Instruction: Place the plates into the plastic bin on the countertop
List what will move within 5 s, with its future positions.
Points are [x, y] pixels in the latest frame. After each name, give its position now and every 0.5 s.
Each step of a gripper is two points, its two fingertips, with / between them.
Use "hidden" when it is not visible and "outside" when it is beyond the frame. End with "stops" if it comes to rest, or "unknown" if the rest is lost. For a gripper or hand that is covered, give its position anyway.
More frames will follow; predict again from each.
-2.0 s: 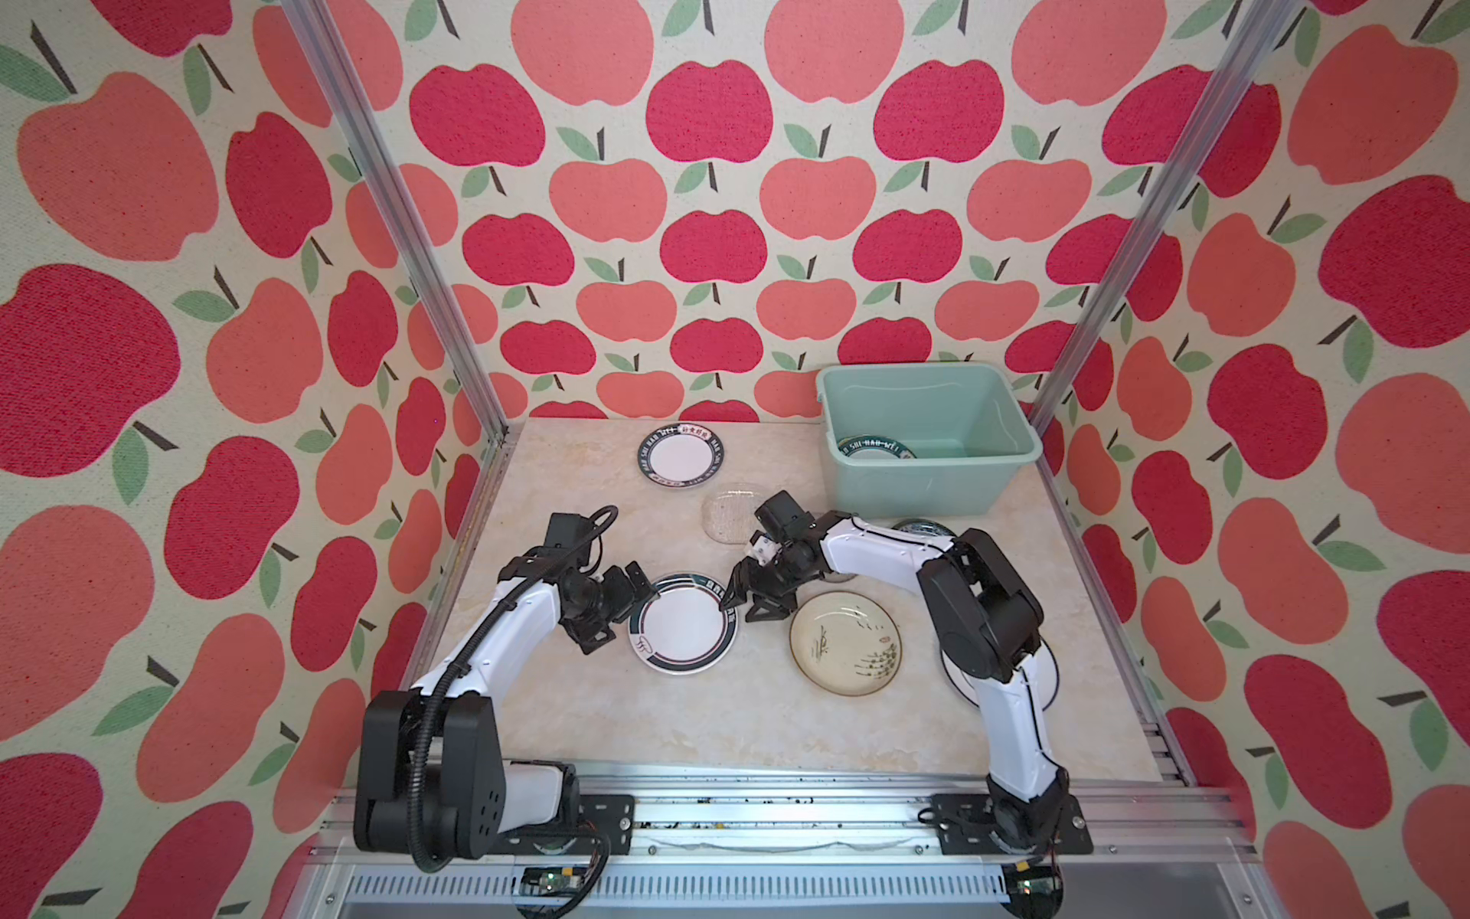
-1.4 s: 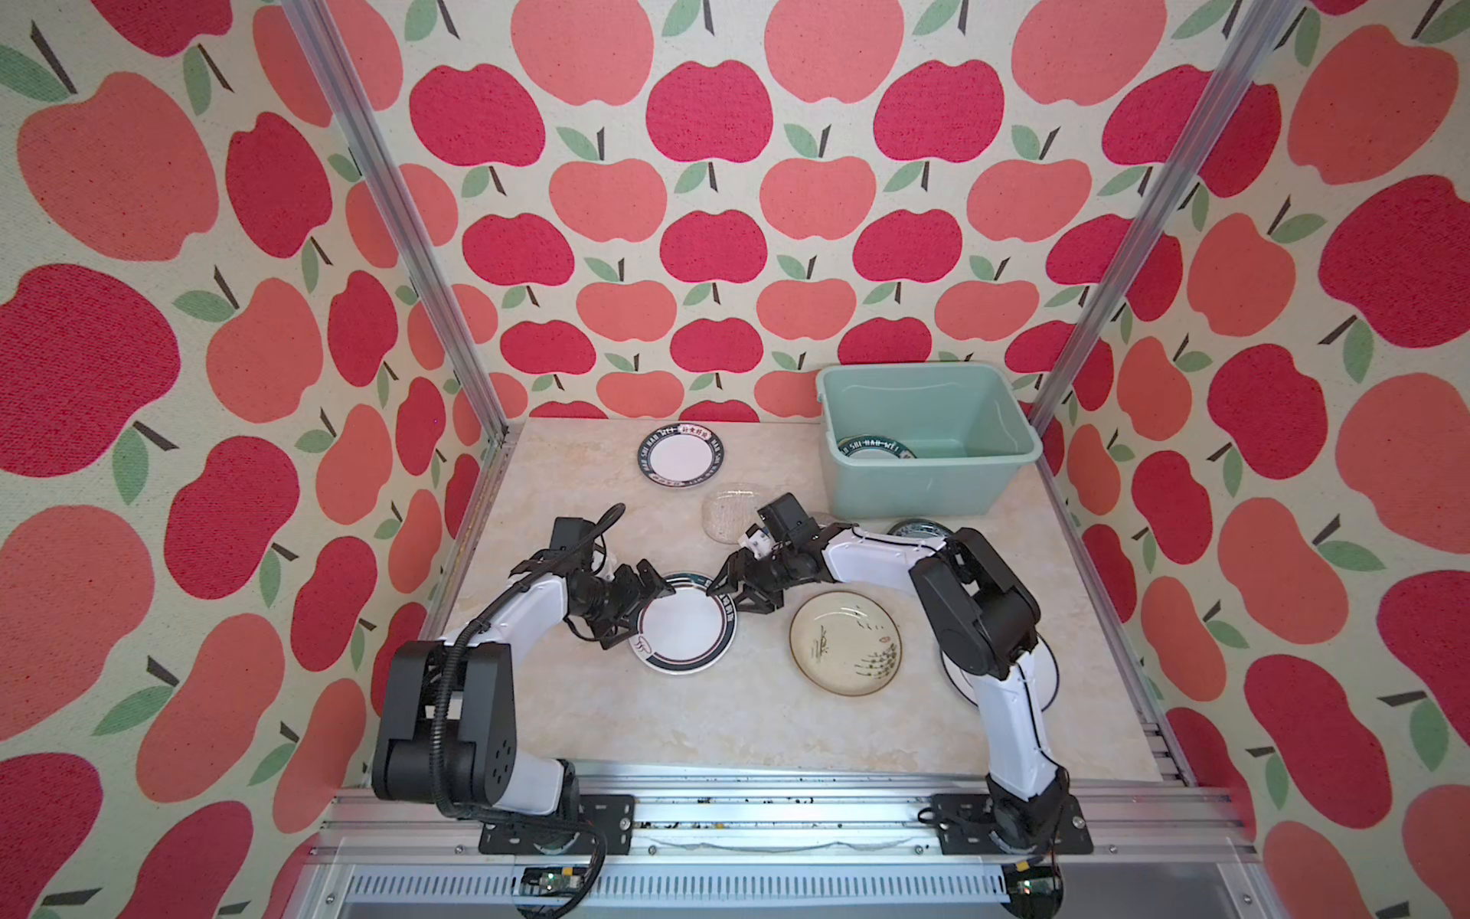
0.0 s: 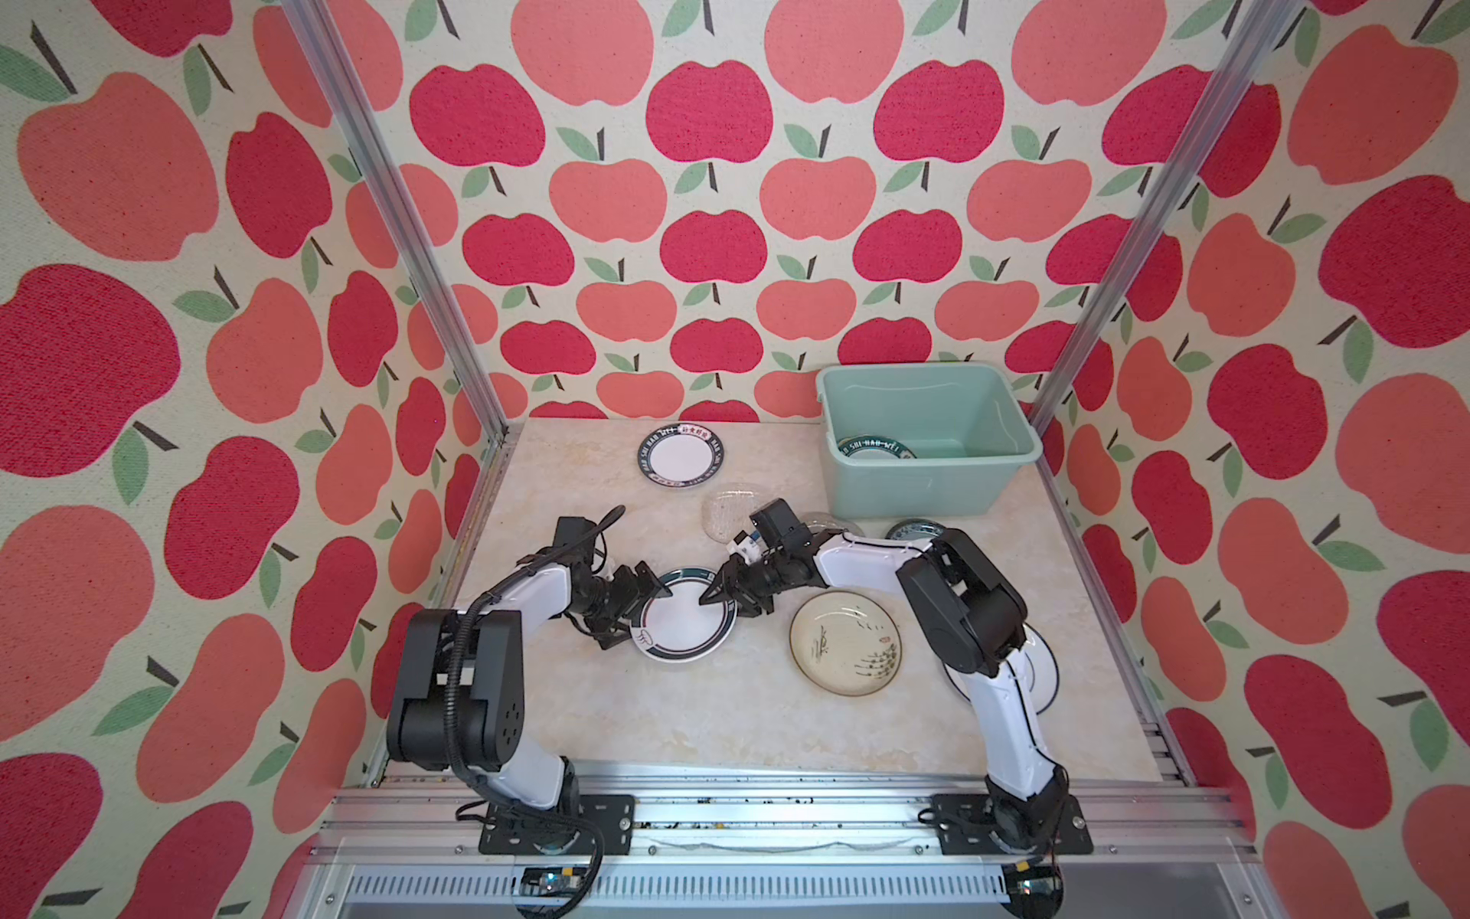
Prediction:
white plate with green and red rim: [684, 613] [687, 604] [705, 590] [786, 472] [870, 400] [909, 410] [903, 432] [892, 443] [884, 449] stops
left gripper: [671, 590]/[634, 632] [668, 586]/[636, 632] [648, 565]/[604, 625] [644, 487]/[625, 529] [715, 451]/[705, 484] [760, 459]/[755, 482] [778, 462]/[774, 484] [780, 467]/[775, 489] stops
right gripper: [698, 600]/[728, 607] [708, 595]/[724, 600] [728, 577]/[740, 584] [812, 464]/[820, 473] [894, 399]/[900, 408] [930, 410]/[937, 420] [918, 432]/[925, 440] [906, 442]/[913, 449] [898, 447]/[905, 454] [892, 450]/[899, 457] [887, 442]/[892, 459]

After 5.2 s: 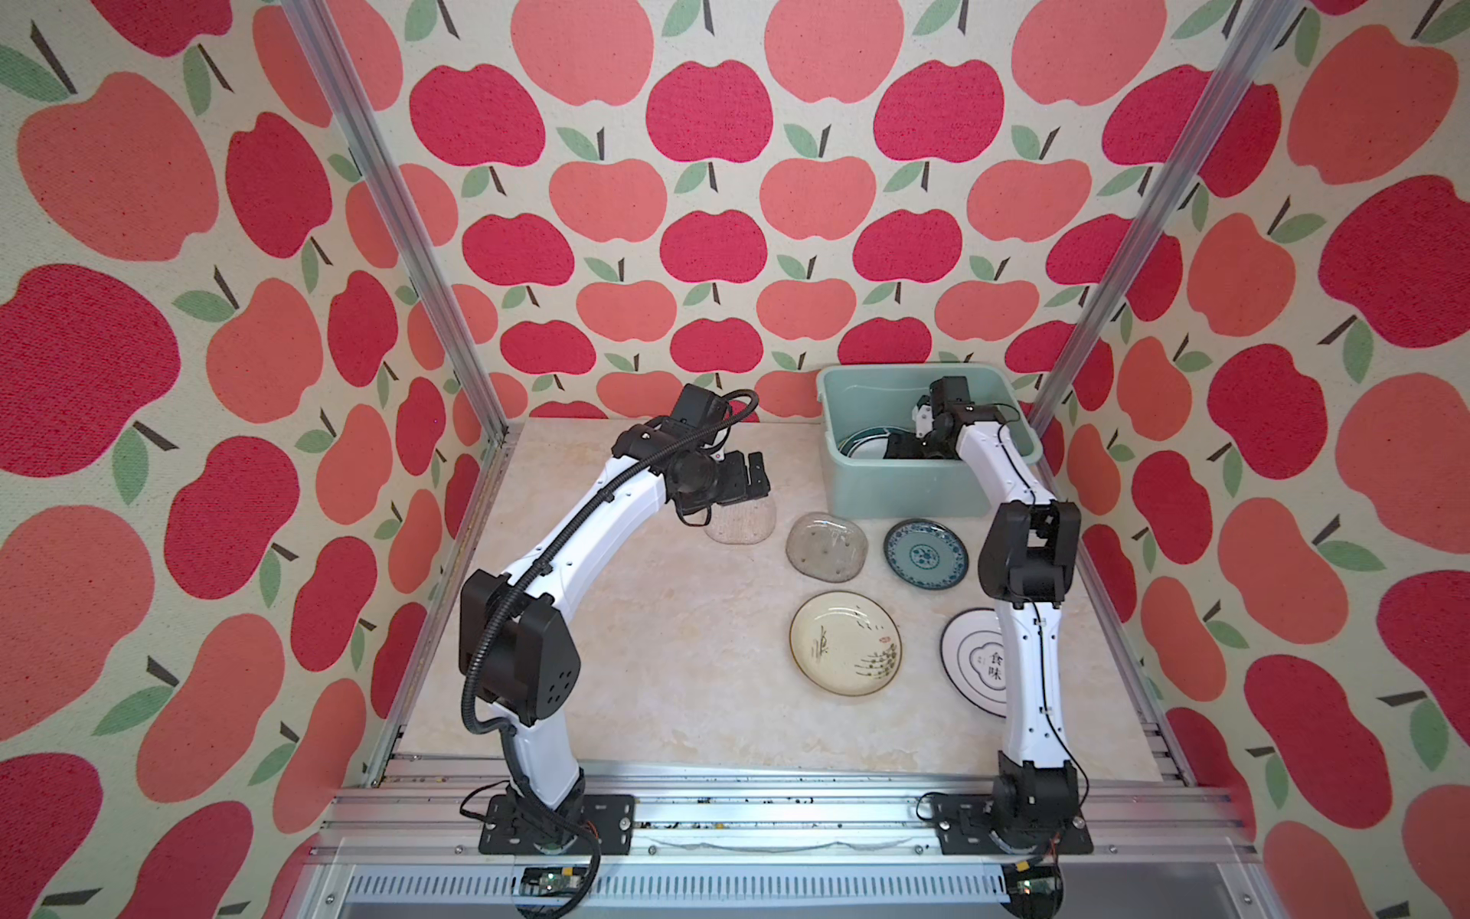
white plate with lettered green rim: hidden [680, 455] [680, 455] [680, 455] [680, 455] [680, 455] [680, 455] [680, 455] [678, 465] [650, 499] [634, 536]
left gripper: [769, 473]/[765, 494] [737, 459]/[733, 485] [665, 471]/[666, 498] [613, 497]/[595, 536] [617, 496]/[588, 543] [634, 482]/[609, 523] [652, 468]/[632, 499] [662, 467]/[648, 485] [658, 483]/[648, 495] [626, 519]/[616, 531] [606, 554]/[599, 564]
right gripper: [887, 439]/[889, 459] [903, 416]/[900, 448] [889, 389]/[902, 421] [797, 490]/[824, 524] [750, 539]/[785, 572] [738, 549]/[774, 579] [731, 554]/[766, 582] [728, 555]/[763, 581] [727, 552]/[760, 578] [708, 540]/[737, 563] [695, 522]/[722, 541]

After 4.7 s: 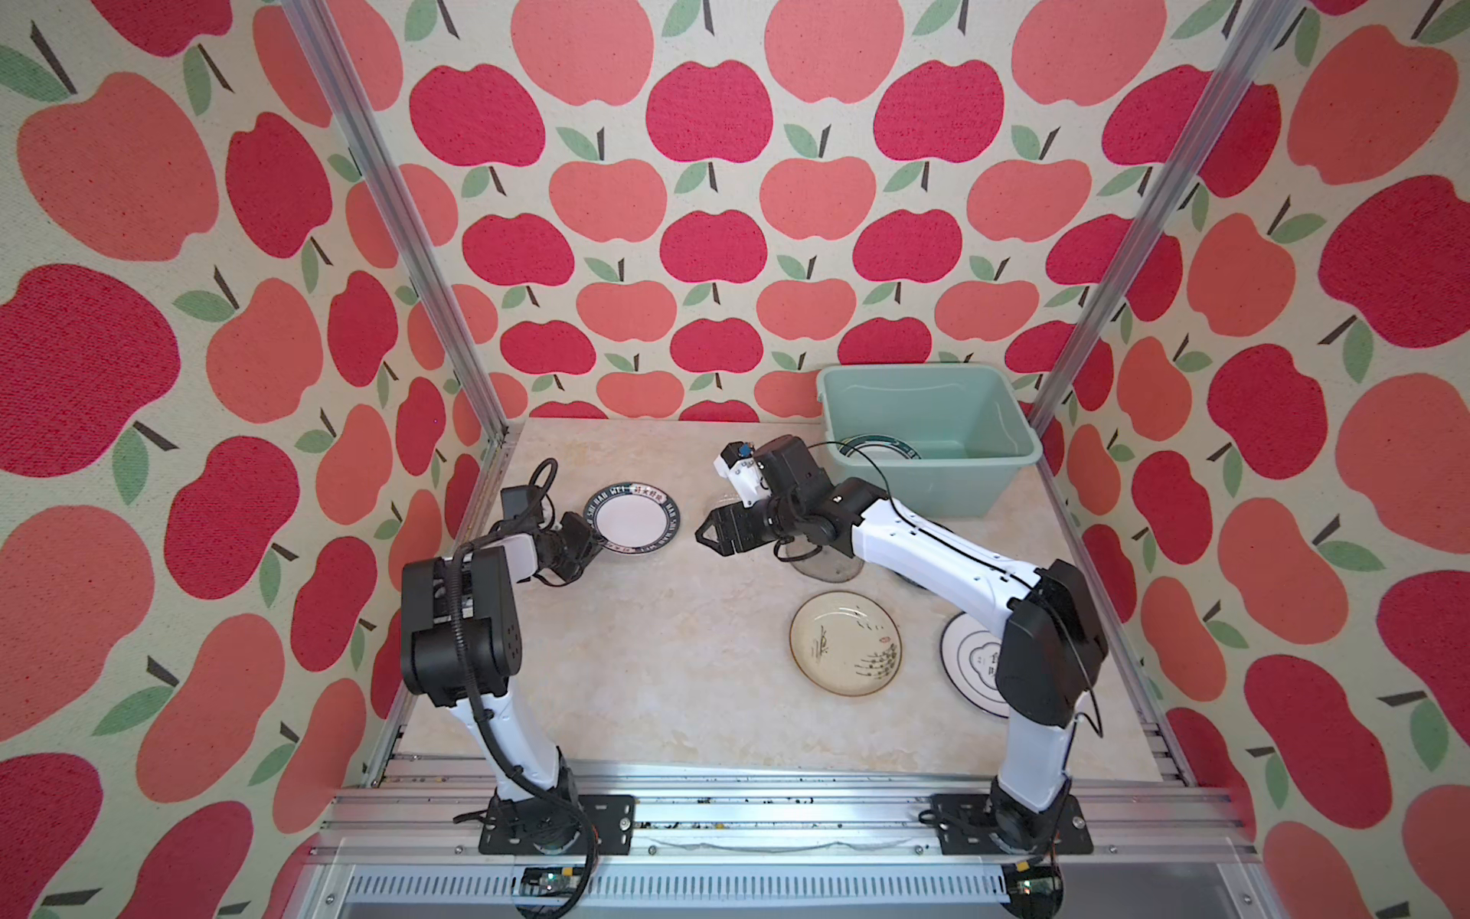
white plate with lettered green rim: [632, 517] [636, 549] [689, 547] [737, 532] [766, 537] [773, 533] [780, 530] [786, 525] [791, 517] [817, 485] [881, 424]
left gripper: [606, 538]/[597, 549] [606, 565]/[599, 574] [650, 558]/[645, 567] [691, 542]/[687, 551] [718, 539]/[716, 548] [725, 536]/[723, 545] [732, 533]/[729, 541] [737, 529]/[735, 537] [741, 520]/[735, 532] [748, 496]/[730, 520] [737, 463]/[716, 495]
right gripper: [696, 533]/[724, 554] [694, 515]/[721, 533] [767, 471]/[799, 489] [799, 501]/[828, 520] [800, 511]/[825, 529] [814, 503]/[837, 521] [821, 498]/[843, 515] [808, 505]/[821, 516] [812, 499]/[821, 508] [840, 470]/[849, 478] [905, 414]/[914, 423]

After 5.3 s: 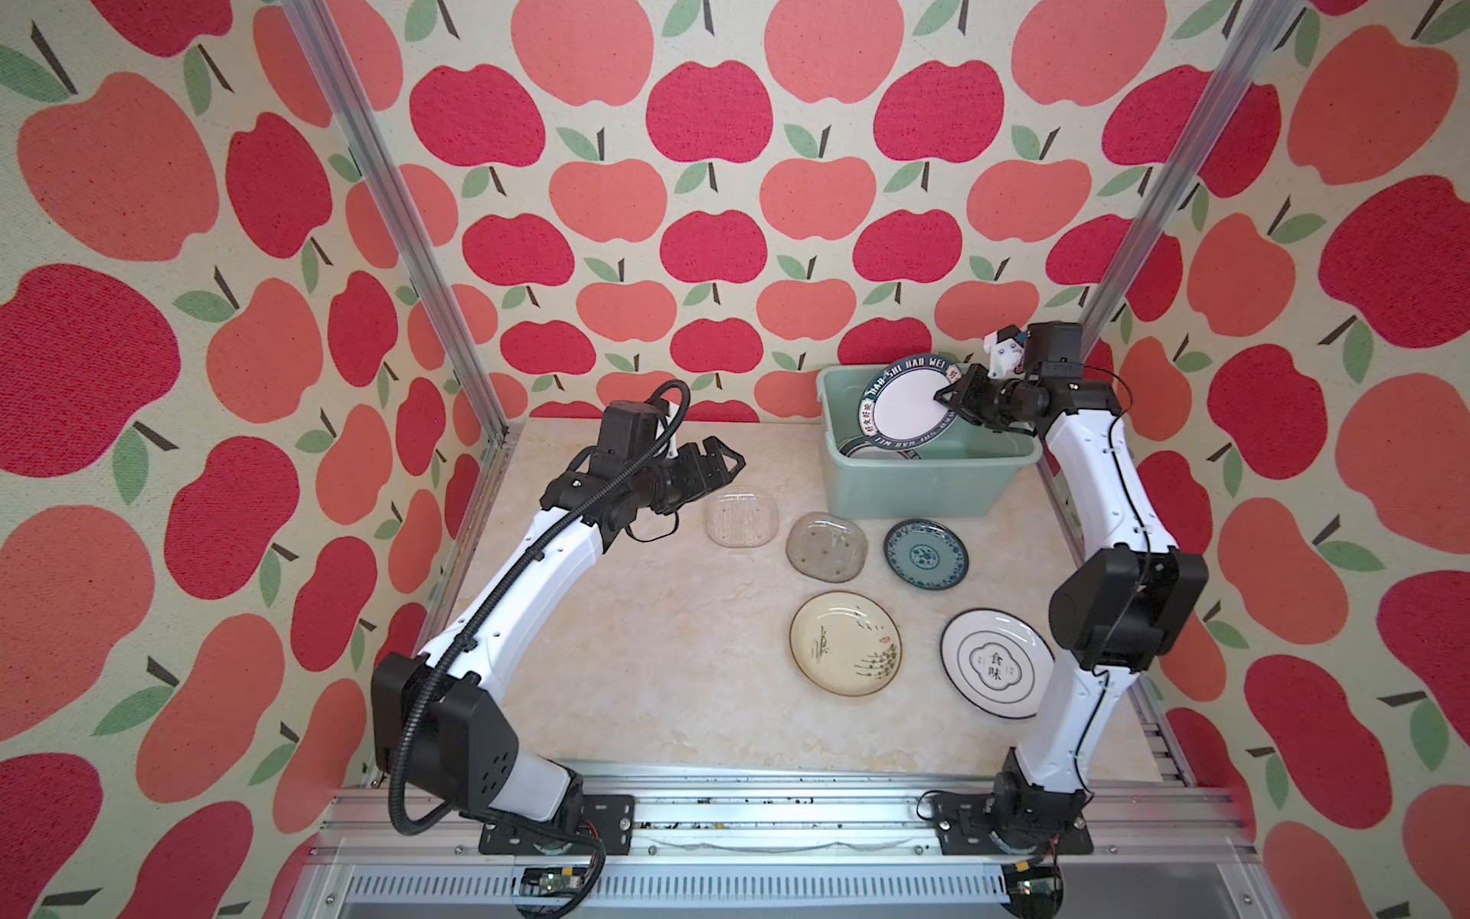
white plate with lettered green rim: [910, 402] [907, 418] [898, 433] [888, 443] [880, 448] stops
left gripper: [744, 455]/[726, 482] [757, 452]/[737, 478] [768, 453]/[744, 478] [777, 458]/[743, 487] [784, 459]/[745, 492] [786, 459]/[746, 492] [795, 459]/[756, 489] [852, 494]/[848, 512] [949, 581]/[946, 609] [953, 632]/[900, 641] [958, 628]/[907, 638]
right gripper: [933, 395]/[942, 402] [927, 411]/[935, 418] [918, 427]/[924, 434] [912, 440]/[919, 447] [904, 446]/[909, 454] [894, 441]/[894, 457] [903, 400]/[898, 425] [967, 414]/[962, 443] [1011, 554]/[1027, 577] [1031, 616]/[1070, 659] [1022, 636]/[1059, 680]

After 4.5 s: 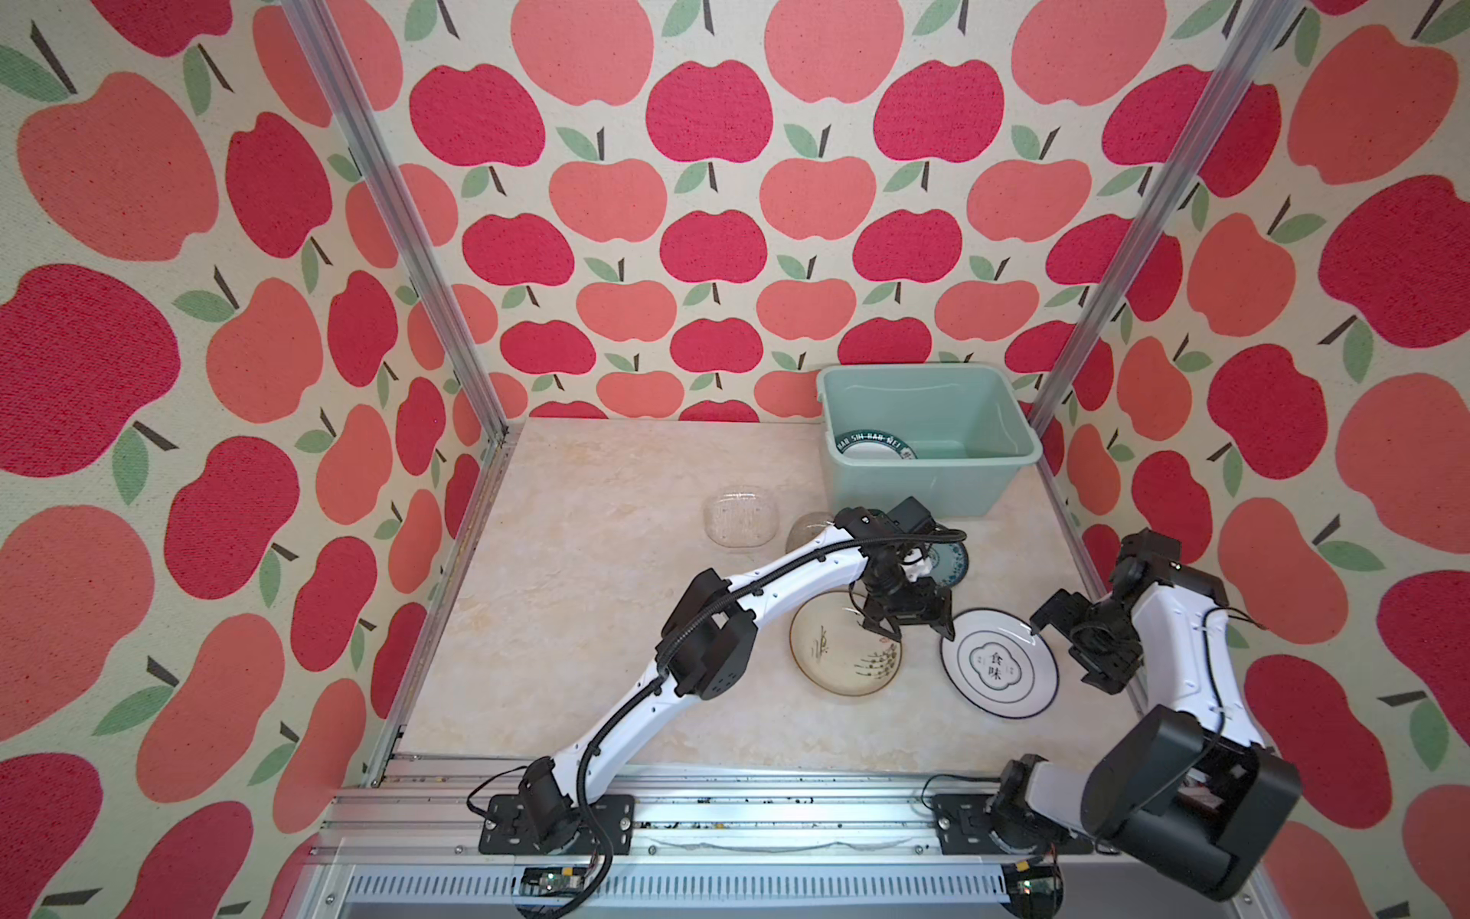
white plate with Chinese characters: [999, 662] [999, 662] [997, 660] [985, 651] [974, 642] [966, 639] [960, 640] [955, 641] [952, 639] [948, 635] [944, 625]
left gripper: [953, 632]/[900, 641] [958, 628]/[907, 638] [962, 624]/[912, 636] [960, 622]/[915, 634] [959, 619]/[918, 633] [952, 613]/[913, 627] [942, 606]/[903, 618] stops
right gripper: [1031, 616]/[1070, 659] [1022, 636]/[1059, 680] [1014, 650]/[1048, 694] [1007, 640]/[1038, 681] [1000, 629]/[1028, 669] [995, 624]/[1022, 663] [991, 623]/[1018, 661] [987, 623]/[1014, 659] [983, 624]/[1011, 658] [980, 624]/[1003, 651] [980, 624]/[995, 639]

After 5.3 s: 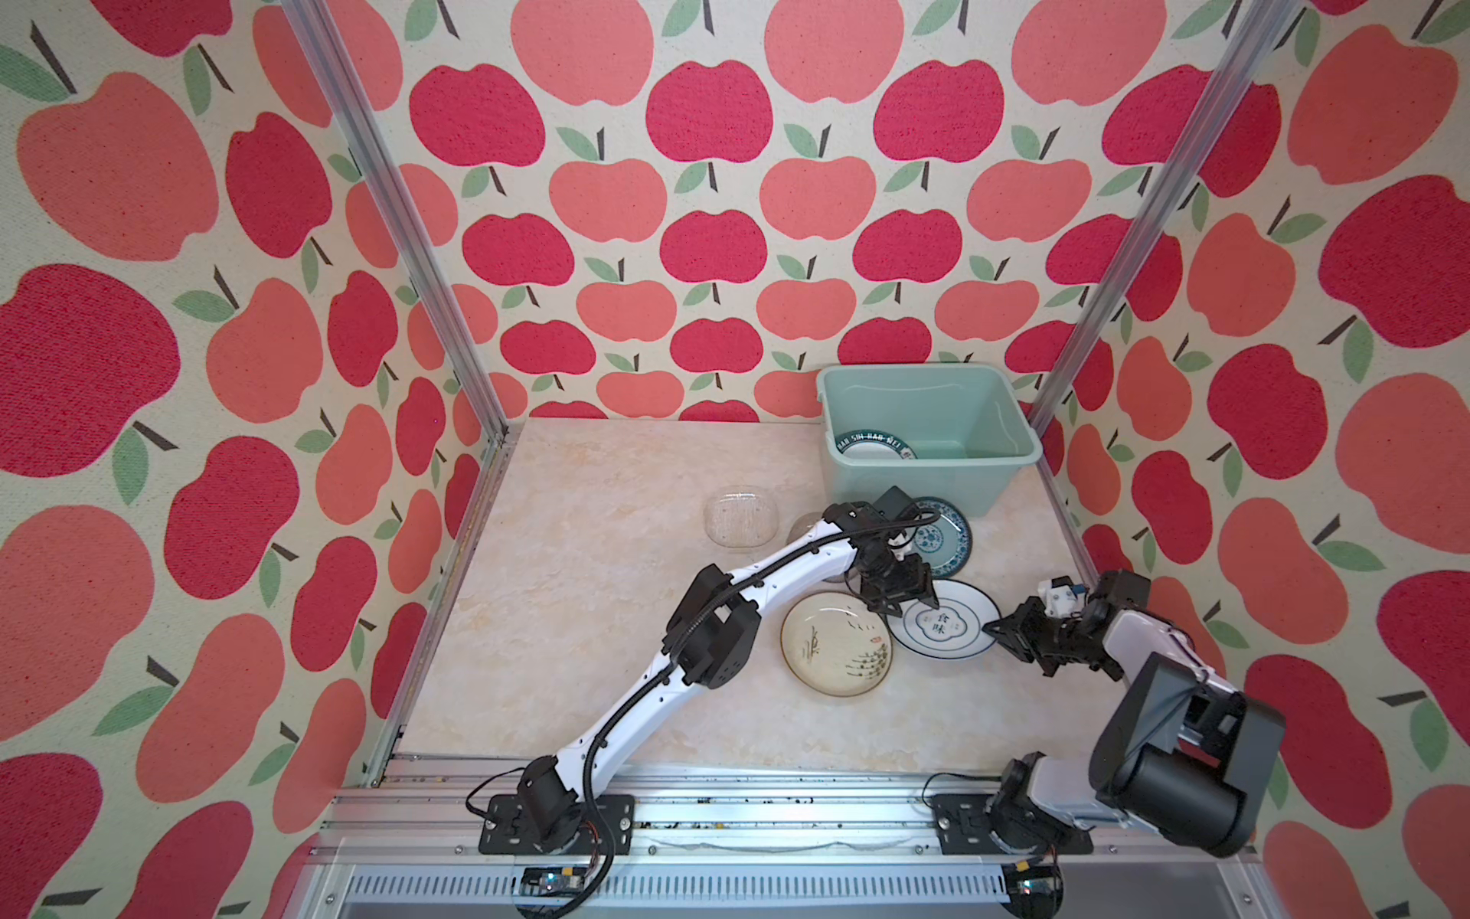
white plate with Chinese characters: [944, 618] [950, 612] [930, 584] [877, 526] [811, 533] [804, 528] [807, 525] [835, 489] [878, 430] [890, 417] [879, 435]
left gripper: [937, 602]/[900, 616] [921, 570]/[881, 581] [875, 523]/[840, 536] [783, 492]/[769, 510] [769, 503]/[749, 524] [762, 512]/[756, 523] [761, 512]/[757, 522] [762, 492]/[752, 509] [761, 459]/[741, 488] [764, 448]/[743, 479] [770, 452]/[754, 476]
right gripper: [983, 625]/[995, 636] [990, 619]/[999, 628] [976, 588]/[982, 597] [928, 524]/[933, 533] [859, 524]/[864, 533] [852, 519]/[857, 528] [844, 514]/[848, 523] [864, 479]/[869, 488] [906, 422]/[913, 431] [913, 409]/[920, 417] [897, 424]/[904, 431]

